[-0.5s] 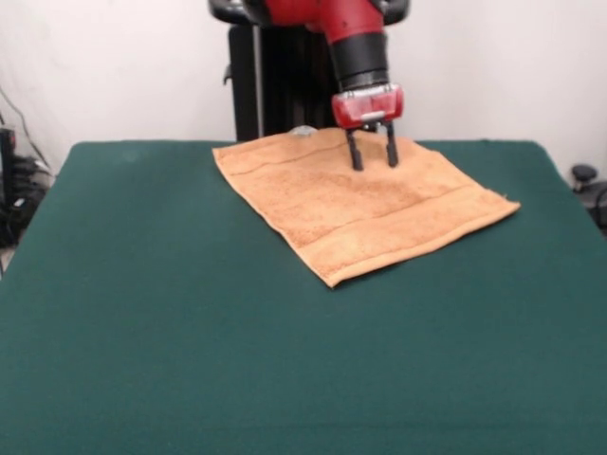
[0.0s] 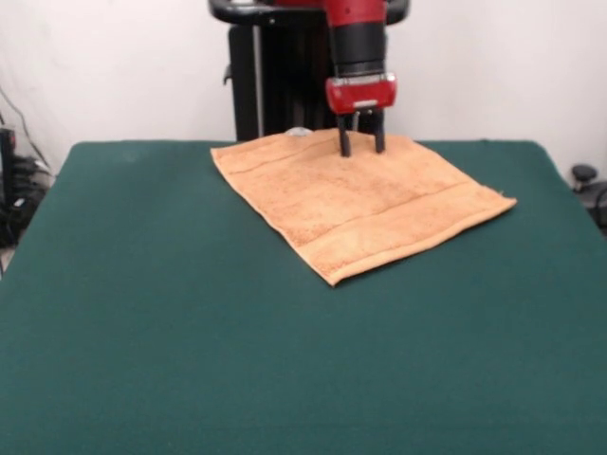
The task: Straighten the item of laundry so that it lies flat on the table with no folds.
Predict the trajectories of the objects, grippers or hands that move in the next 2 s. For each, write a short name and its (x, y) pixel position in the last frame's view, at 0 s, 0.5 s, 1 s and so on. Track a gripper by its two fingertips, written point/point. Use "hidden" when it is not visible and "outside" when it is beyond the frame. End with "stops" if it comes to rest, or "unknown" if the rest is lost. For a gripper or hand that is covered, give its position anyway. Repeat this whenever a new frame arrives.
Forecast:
orange towel: (354, 194) (354, 194) (354, 194) (360, 204) (362, 206)
gripper: (377, 153)/(352, 156) (368, 148)/(344, 150) (370, 150)/(345, 153) (382, 187)/(356, 193) (384, 188)/(359, 196)

